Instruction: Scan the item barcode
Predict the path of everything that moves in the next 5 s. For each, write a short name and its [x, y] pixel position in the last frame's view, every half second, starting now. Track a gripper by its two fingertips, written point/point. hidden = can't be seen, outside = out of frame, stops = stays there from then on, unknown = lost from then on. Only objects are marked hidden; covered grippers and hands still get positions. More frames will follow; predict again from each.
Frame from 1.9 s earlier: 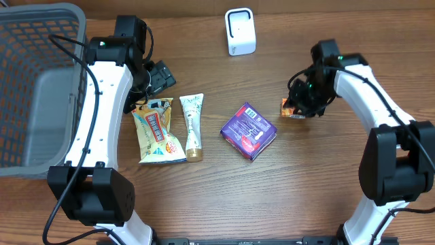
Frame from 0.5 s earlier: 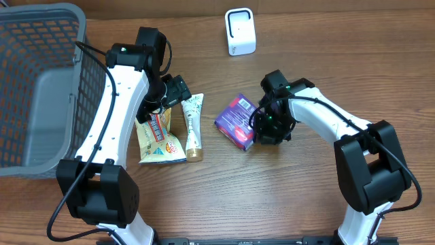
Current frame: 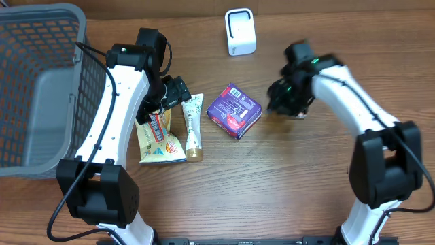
purple and pink packet: [235, 111] [235, 111] [235, 111] [235, 111] [235, 111] [235, 111] [235, 111] [233, 111] [266, 114] [306, 120] [328, 123]
robot's left gripper: [153, 119]/[183, 102] [159, 117]/[190, 102] [158, 114]/[189, 100] [163, 121]/[195, 110] [165, 122]/[197, 111] [167, 117]/[199, 105] stops
robot's right gripper: [270, 108]/[280, 111] [281, 92]/[309, 102] [253, 94]/[281, 102] [250, 99]/[278, 110] [261, 85]/[291, 95] [259, 96]/[281, 106] [246, 103]/[265, 116] [245, 111]/[252, 116] [270, 114]/[276, 117] [320, 118]/[326, 119] [342, 117]/[347, 118]

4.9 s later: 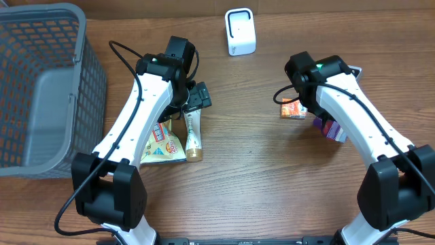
purple and pink packet: [333, 122] [306, 126] [281, 130] [273, 130] [274, 129] [274, 130] [271, 130] [264, 89] [259, 32] [256, 18] [278, 26]
small orange tissue pack: [294, 108] hidden hidden [283, 99] stops
robot's right gripper: [344, 113]/[349, 114] [314, 117]/[323, 119] [260, 118]/[278, 120] [257, 101]/[290, 108] [291, 104]/[321, 117] [286, 125]/[299, 132] [287, 129]/[287, 129] [271, 95]/[271, 95] [277, 32]/[277, 32] [264, 15]/[264, 15] [262, 13]/[262, 13]

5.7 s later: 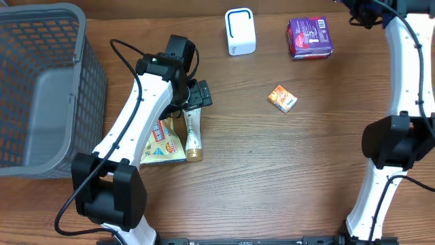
purple and pink packet: [310, 37] [310, 37] [310, 37] [310, 37] [308, 37] [292, 19] [384, 47] [434, 108] [433, 112] stops
small orange tissue pack: [283, 99] [283, 99] [283, 99] [283, 99] [283, 99] [283, 99] [283, 99] [283, 99] [283, 99] [283, 99] [275, 87]
robot's right gripper: outside/[353, 11] [304, 41]/[329, 48] [278, 42]/[303, 37] [296, 51]/[312, 48] [307, 49]/[307, 49] [299, 8]/[299, 8] [423, 50]/[423, 50] outside [388, 46]/[408, 68] [275, 93]/[294, 93] [283, 94]/[295, 91]

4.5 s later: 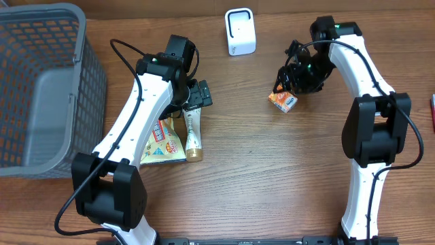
purple and pink packet: [433, 112] [433, 112] [433, 112] [433, 112] [433, 112] [433, 111] [433, 108] [433, 104] [432, 100] stops
small orange tissue pack: [283, 99] [275, 87] [267, 75] [266, 59] [260, 35] hidden hidden hidden hidden hidden hidden
robot's left gripper: [172, 112]/[204, 102] [172, 112]/[204, 102] [172, 112]/[204, 102] [172, 112]/[204, 102] [172, 112]/[204, 102] [172, 112]/[204, 102] [172, 112]/[204, 102] [172, 112]/[204, 102] [172, 112]/[204, 102] [172, 112]/[204, 102] [56, 88]/[91, 59]
robot's right gripper: [275, 93]/[294, 93] [283, 94]/[295, 91] [269, 82]/[269, 82] [273, 68]/[273, 68] [265, 22]/[265, 22] [250, 19]/[250, 19] [393, 25]/[393, 25] outside outside [402, 49]/[412, 80] [218, 80]/[244, 85]

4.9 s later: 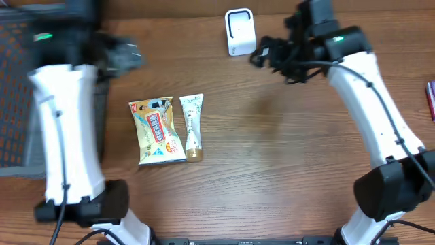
white tube with gold cap: [193, 127] [197, 127] [202, 128] [235, 70] [236, 40] [238, 30] [262, 31] [287, 25] hidden hidden hidden
robot's left gripper: [104, 84]/[141, 65] [55, 89]/[88, 60] [75, 79]/[102, 59] [119, 86]/[153, 69] [123, 90]/[156, 74] stops
robot's right gripper: [251, 61]/[281, 71] [185, 126]/[203, 125] [199, 135]/[202, 135] [235, 77]/[236, 77] [235, 30]/[236, 31] [232, 36]/[233, 37] [247, 41]/[248, 42] [358, 30]/[360, 31] outside outside outside

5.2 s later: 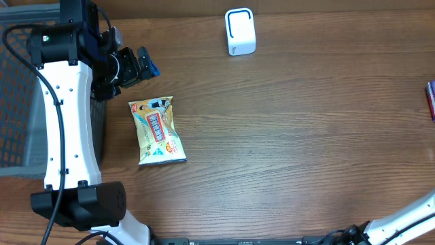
yellow pouch with red label: [158, 131] [158, 131] [158, 131] [158, 131] [158, 131] [169, 129] [219, 142] [219, 142] [219, 142] [219, 142] [224, 140]
robot's left gripper: [123, 90]/[156, 74] [123, 90]/[156, 74] [122, 77]/[154, 61] [147, 115]/[181, 104] [150, 135]/[172, 126] [168, 136]/[189, 132] [212, 127]/[235, 131] [170, 116]/[197, 112] [169, 133]/[193, 127] [184, 157]/[212, 149] [204, 152]/[206, 152]
robot's right gripper: outside [369, 46]/[385, 71] [263, 74]/[290, 86] [284, 66]/[312, 79] [302, 62]/[328, 77] [302, 63]/[329, 79] [295, 72]/[323, 87] [248, 89]/[279, 98] [232, 105]/[265, 113] [245, 97]/[277, 107] [246, 94]/[278, 104]

